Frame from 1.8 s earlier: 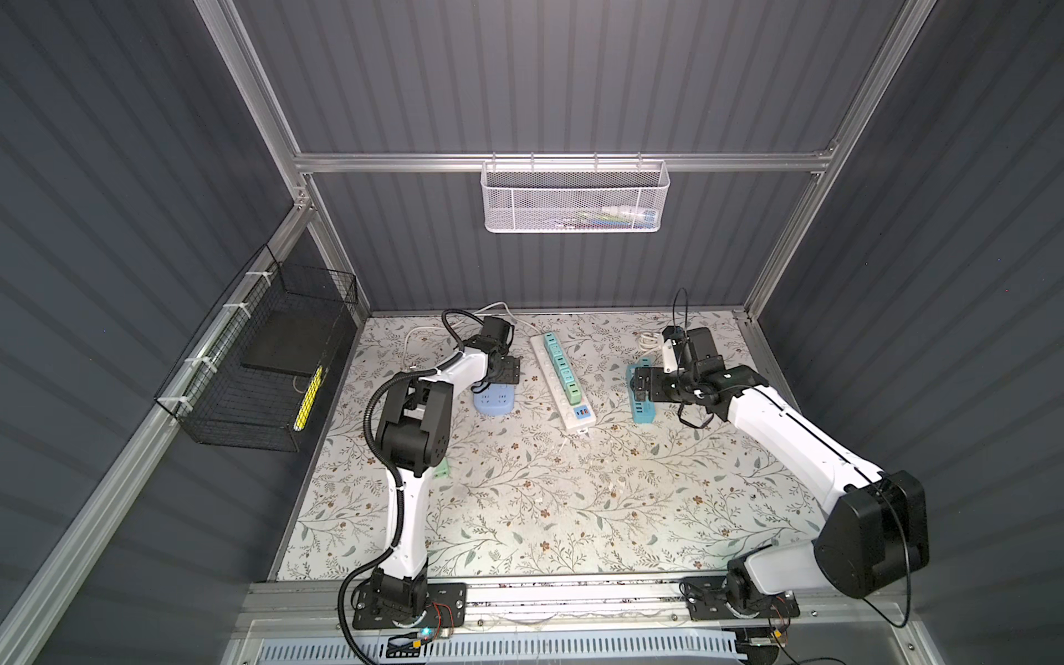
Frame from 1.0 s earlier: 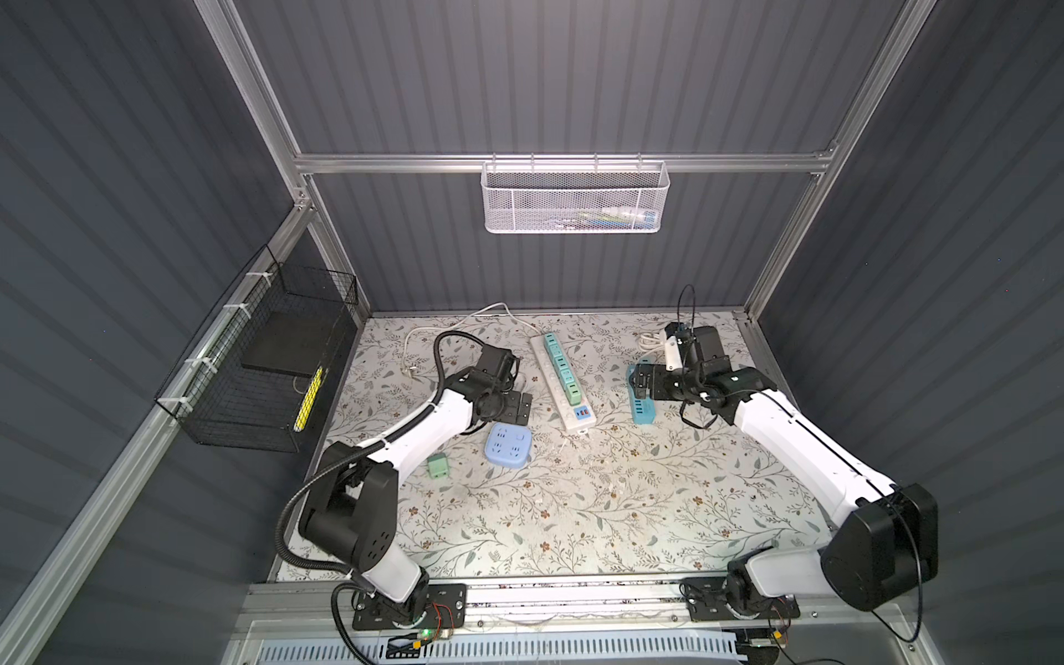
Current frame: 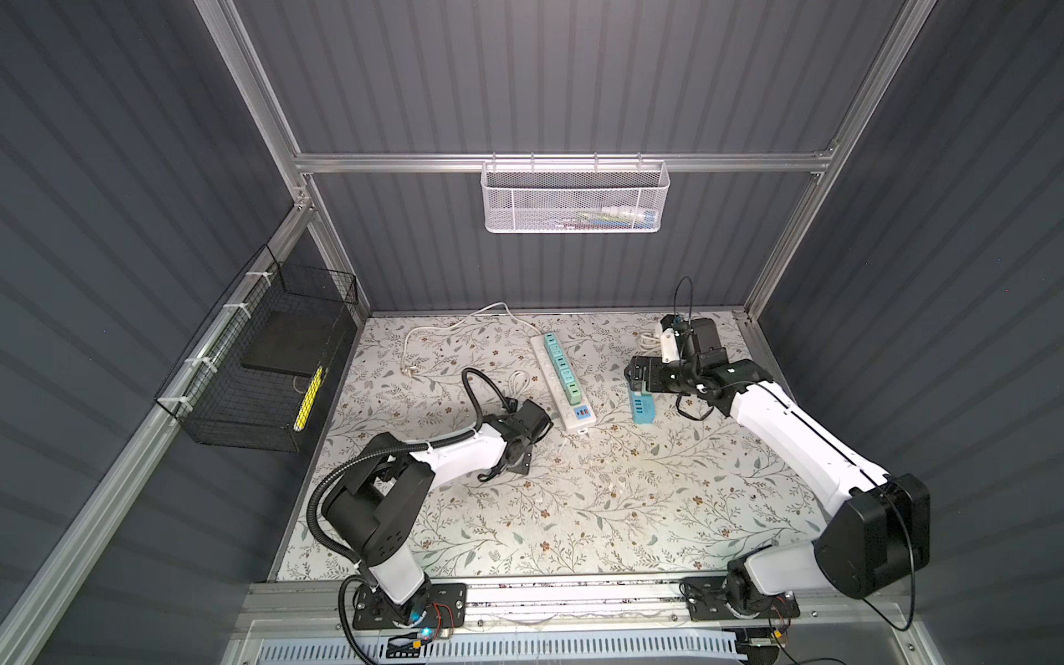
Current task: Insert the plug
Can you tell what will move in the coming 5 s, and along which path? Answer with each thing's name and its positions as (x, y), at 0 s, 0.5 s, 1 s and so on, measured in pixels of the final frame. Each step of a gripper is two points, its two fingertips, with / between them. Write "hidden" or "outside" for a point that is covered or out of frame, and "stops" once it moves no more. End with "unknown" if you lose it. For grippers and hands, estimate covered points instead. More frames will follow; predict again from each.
robot's left gripper: (473, 449)/(512, 457) (444, 427)/(487, 423) (417, 472)/(449, 454) (427, 476)/(451, 462) (432, 470)/(448, 462) (467, 455)/(485, 450) (505, 468)/(525, 464) (516, 472)/(556, 469) (548, 438)/(586, 437) (468, 393)/(506, 382) (443, 422)/(480, 406)

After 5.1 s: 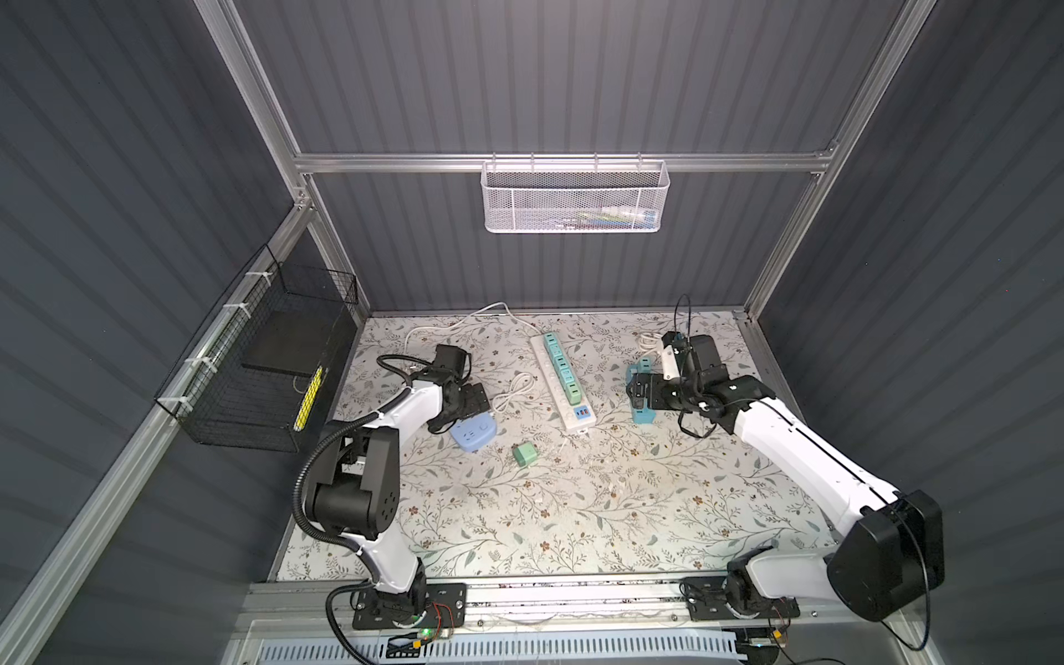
blue square power socket: (472, 427) (472, 427) (502, 452) stops
green plug adapter: (524, 454) (524, 454) (534, 457) (534, 457) (534, 457) hidden hidden hidden (567, 409) stops
robot's left gripper: (445, 420)/(481, 405) (468, 400)/(499, 389) (498, 421)/(529, 411) (510, 398)/(543, 396) (528, 451)/(556, 457) (524, 463)/(549, 469) (528, 461)/(545, 466) (544, 420)/(560, 428) (556, 404)/(570, 416) stops
robot's right gripper: (627, 390)/(667, 391) (626, 392)/(666, 393) (627, 392)/(666, 393) (626, 392)/(665, 393) (622, 392)/(661, 394) (622, 392)/(661, 394) (626, 390)/(666, 393) (619, 396)/(626, 396) (576, 402)/(588, 400) (562, 408)/(570, 407) (558, 410)/(564, 409)

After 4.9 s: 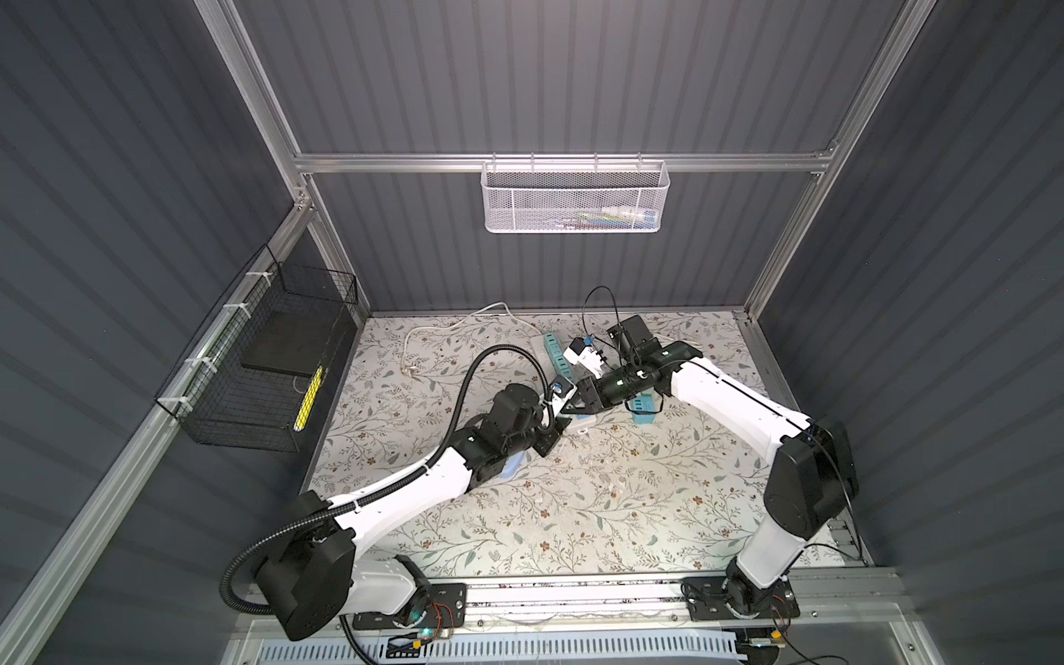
green plug adapter: (567, 412) (549, 416) (529, 435) hidden hidden hidden hidden hidden hidden hidden hidden
robot's left gripper: (557, 408)/(570, 421) (505, 388)/(543, 406) (413, 418)/(445, 399) (428, 436)/(454, 413) stops
robot's right gripper: (560, 411)/(566, 410) (553, 407)/(560, 405) (524, 439)/(531, 432) (507, 459)/(514, 450) stops

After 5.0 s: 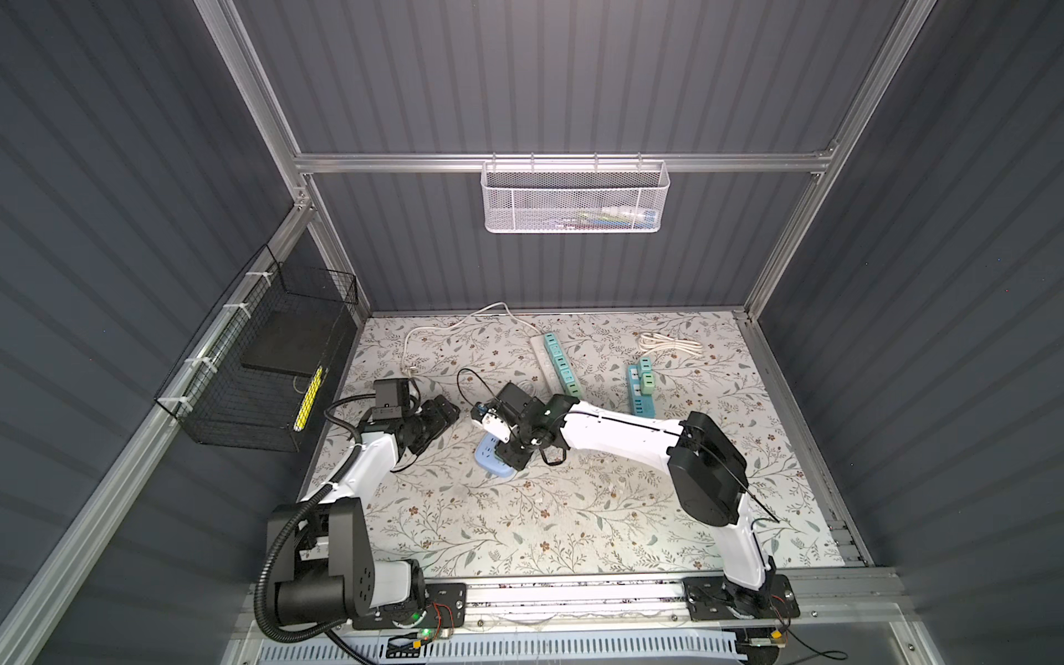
blue square power socket: (499, 454) (489, 441) (479, 427) (482, 427) (485, 427) (493, 429) (506, 432) stops
robot's left gripper: (434, 433)/(458, 410) (429, 427)/(454, 404) (423, 421)/(449, 396) (424, 416)/(448, 392) (451, 413)/(465, 395) (482, 423)/(496, 407) (466, 394)/(494, 372) (411, 350)/(455, 337) (401, 390)/(445, 383) (401, 420)/(441, 412) (411, 401)/(450, 397)
robot's right gripper: (501, 458)/(507, 449) (482, 435)/(489, 427) (478, 431)/(487, 422) (478, 420)/(497, 401) (554, 395)/(584, 379) (605, 364)/(642, 357) (636, 345)/(679, 342) (658, 360)/(703, 360) (707, 377)/(753, 385) (696, 384)/(739, 386) (681, 400)/(721, 400)

